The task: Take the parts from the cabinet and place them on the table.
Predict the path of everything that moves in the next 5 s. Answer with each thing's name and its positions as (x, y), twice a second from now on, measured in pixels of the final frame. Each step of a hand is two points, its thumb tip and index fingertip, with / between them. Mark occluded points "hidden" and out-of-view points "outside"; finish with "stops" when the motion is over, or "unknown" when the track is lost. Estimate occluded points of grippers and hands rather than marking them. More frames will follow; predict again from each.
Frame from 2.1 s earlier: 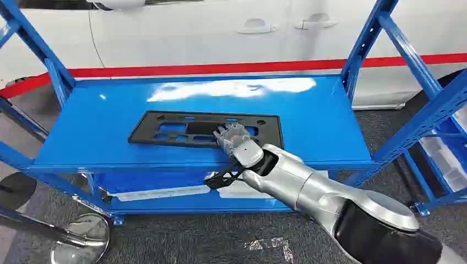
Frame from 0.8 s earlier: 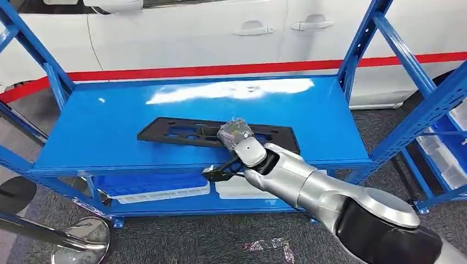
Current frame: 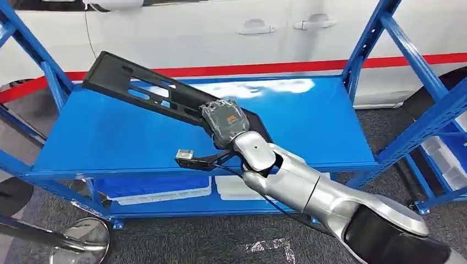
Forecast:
black plastic license plate holder: (182, 102) (191, 79) (203, 65) (208, 64) (211, 61) (214, 58) (218, 54) (222, 51) (229, 45) (237, 39) (240, 39)
right robot hand: (205, 124)/(201, 108) (201, 109)/(210, 96) (200, 96)/(220, 85) (201, 90)/(223, 81) (205, 87)/(227, 79) (209, 84)/(231, 76) (212, 81)/(234, 74) (216, 79)/(238, 72) (223, 74)/(245, 68) (231, 70)/(252, 63) (234, 69)/(256, 62)

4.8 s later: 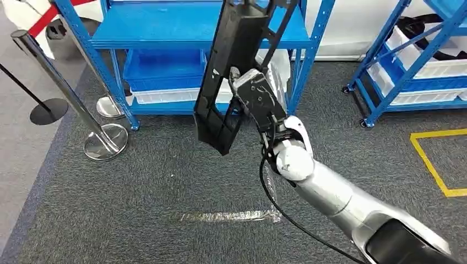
black plastic license plate holder: (239, 39) (241, 38) (240, 36) (252, 52) (265, 68) (264, 89) (261, 88) (258, 74) (254, 61) (253, 57) (255, 53)
right robot hand: (233, 69)/(255, 63) (235, 68)/(257, 61) (233, 67)/(255, 61) (243, 81)/(266, 75) (254, 95)/(276, 90) (250, 127)/(271, 115) (244, 128)/(267, 117) (244, 114)/(269, 97) (242, 102)/(268, 88) (242, 98)/(268, 83) (247, 95)/(274, 78)
human hand on the right: outside outside outside outside outside outside outside (9, 150)/(16, 152) (50, 113)/(60, 116) (96, 93)/(105, 97) (140, 77)/(148, 83)

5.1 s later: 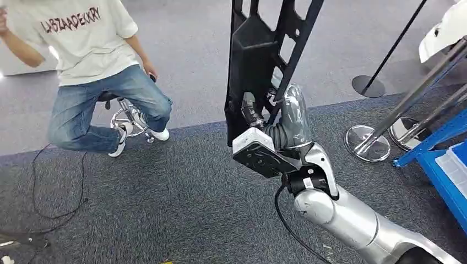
black plastic license plate holder: (256, 53) (257, 51) (256, 49) (252, 47) (250, 44) (248, 44) (246, 44) (249, 44) (254, 46) (266, 44) (280, 33)
right robot hand: (248, 94)/(275, 77) (250, 93)/(276, 76) (249, 90)/(275, 74) (247, 89)/(271, 73) (246, 86)/(271, 70) (243, 85)/(268, 70) (243, 85)/(267, 71) (247, 85)/(271, 70) (252, 87)/(276, 69) (268, 84)/(287, 63) (293, 69)/(299, 47)
human hand on the left: (4, 7)/(7, 12) (53, 0)/(58, 3) (121, 0)/(126, 1) (169, 0)/(174, 1) outside outside (366, 2)/(369, 8) (443, 18)/(436, 34) (466, 34)/(466, 48) outside outside
human hand on the right: (149, 74)/(156, 80) (183, 72)/(188, 78) (227, 68)/(231, 74) outside (306, 82)/(309, 88) (351, 101)/(351, 109) (400, 125)/(397, 135) (439, 152)/(434, 162) outside outside outside

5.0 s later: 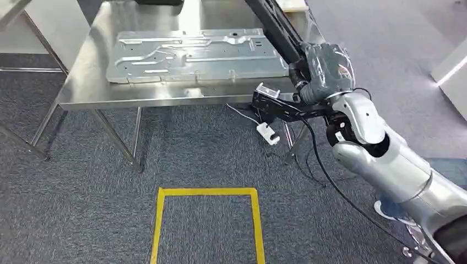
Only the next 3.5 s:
black plastic license plate holder: (280, 33) (261, 46) (247, 70) (252, 92) (260, 109) (273, 121) (294, 127) (295, 129)
right robot hand: (293, 69)/(299, 47) (290, 77)/(287, 55) (274, 93)/(264, 72) (274, 112)/(266, 93) (277, 126)/(271, 110) (281, 136)/(279, 116) (285, 139)/(291, 106) (267, 129)/(275, 85)

